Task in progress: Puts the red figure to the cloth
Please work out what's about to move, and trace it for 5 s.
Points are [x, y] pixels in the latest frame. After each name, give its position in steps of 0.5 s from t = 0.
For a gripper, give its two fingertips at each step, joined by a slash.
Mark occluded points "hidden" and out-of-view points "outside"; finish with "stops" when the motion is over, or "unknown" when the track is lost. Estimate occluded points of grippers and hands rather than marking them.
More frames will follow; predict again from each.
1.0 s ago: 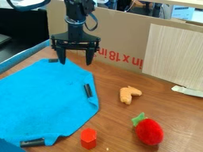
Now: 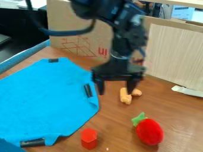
red plush strawberry: [148, 130] [148, 130] [148, 130] [148, 130] [148, 128] [115, 104] [66, 89] [30, 86] [16, 82] [9, 80] [7, 80]
black robot gripper: [101, 95]/[129, 94] [137, 120]/[165, 114] [148, 139]/[177, 131] [142, 147]/[168, 141] [142, 146]/[162, 142] [113, 121]/[131, 113] [66, 105]/[82, 96] [29, 101]/[44, 92] [14, 97]/[30, 89] [6, 94]/[22, 86] [2, 95]/[22, 86]

